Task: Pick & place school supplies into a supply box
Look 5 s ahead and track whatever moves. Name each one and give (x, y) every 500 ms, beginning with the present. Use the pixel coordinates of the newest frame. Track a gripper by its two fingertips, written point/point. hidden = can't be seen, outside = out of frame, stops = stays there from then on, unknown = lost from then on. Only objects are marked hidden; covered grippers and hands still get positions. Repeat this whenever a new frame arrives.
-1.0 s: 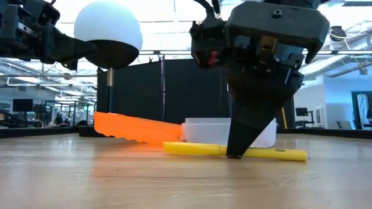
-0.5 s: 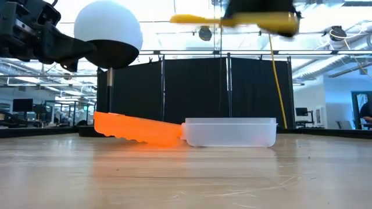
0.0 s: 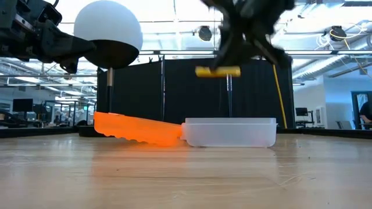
yellow highlighter: (218, 71) (225, 112) (237, 138) (246, 141) stops
robot's left gripper: (96, 45)/(94, 43) (96, 39)/(94, 36) (96, 39)/(94, 37) (84, 21)/(83, 21) (72, 17)/(72, 17) (87, 34)/(87, 34) (94, 46)/(94, 46) (93, 57)/(93, 57) (91, 59)/(91, 59) stops
robot's right gripper: (212, 59)/(214, 60) (224, 110)/(225, 111) (221, 112)/(231, 118) (223, 49)/(226, 54) (275, 35)/(275, 35) (293, 28)/(293, 28) (286, 43)/(286, 43) (290, 46)/(290, 46) stops

